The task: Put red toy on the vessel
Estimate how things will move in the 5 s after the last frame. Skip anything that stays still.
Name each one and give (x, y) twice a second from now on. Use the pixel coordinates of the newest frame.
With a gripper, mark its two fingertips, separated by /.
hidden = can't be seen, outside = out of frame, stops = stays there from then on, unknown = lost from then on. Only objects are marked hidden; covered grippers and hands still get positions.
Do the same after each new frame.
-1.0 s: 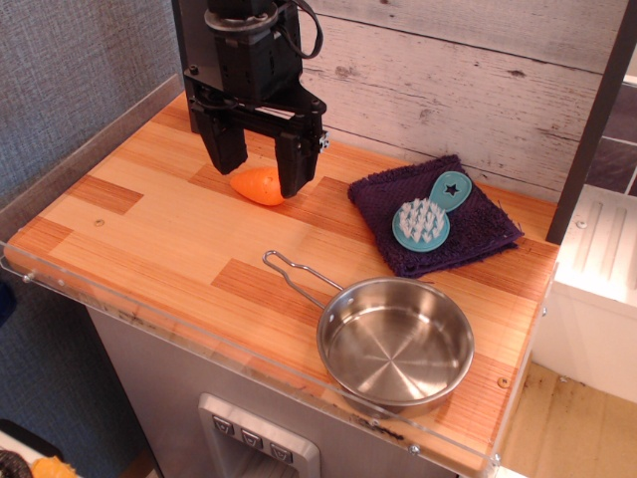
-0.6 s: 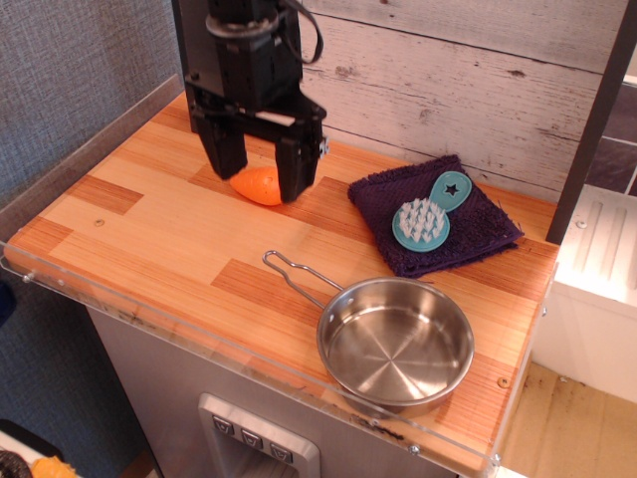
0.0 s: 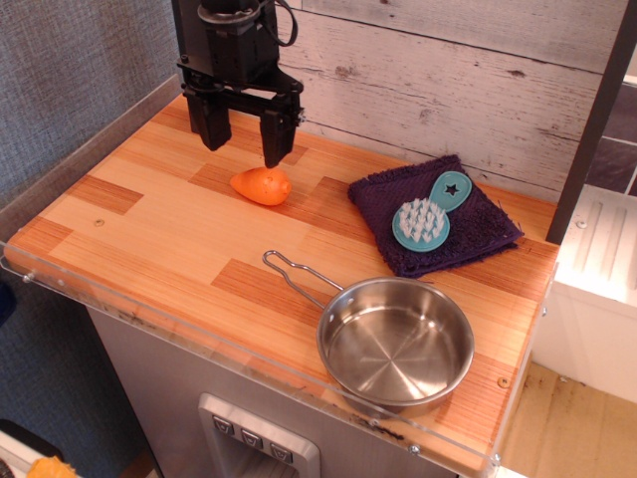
orange toy carrot: (262, 186) (262, 186) (263, 185) (272, 173) (281, 161) (309, 142) (329, 139) (319, 144) (317, 151) (342, 148) (367, 144)
black robot gripper: (216, 148)/(273, 166) (217, 168)/(271, 187) (222, 191)/(274, 212) (236, 194)/(288, 213) (250, 196)/(303, 213) (266, 190)/(321, 203) (296, 122)/(355, 130) (290, 144)/(348, 154) (290, 162)/(341, 172) (317, 161)/(365, 171) (343, 159)/(389, 169)

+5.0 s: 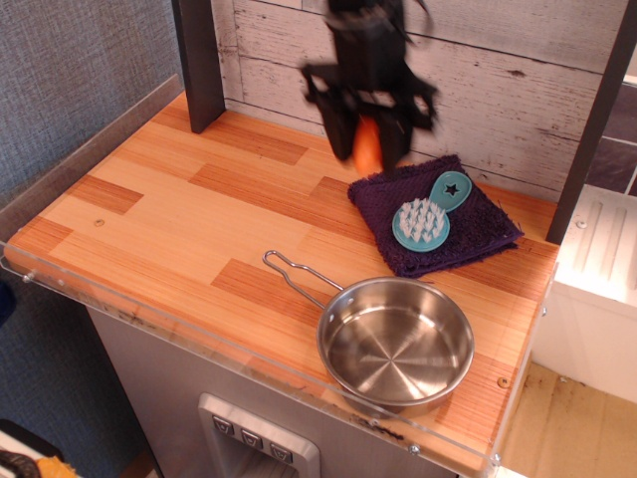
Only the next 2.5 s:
orange toy carrot: (367, 144) (402, 252) (399, 280) (378, 296) (383, 350) (396, 323)
black robot gripper: (343, 159)/(389, 169) (377, 263)/(420, 290) (373, 289)/(415, 319) (352, 305)/(393, 337) (330, 296)/(390, 343) (290, 207)/(357, 246)

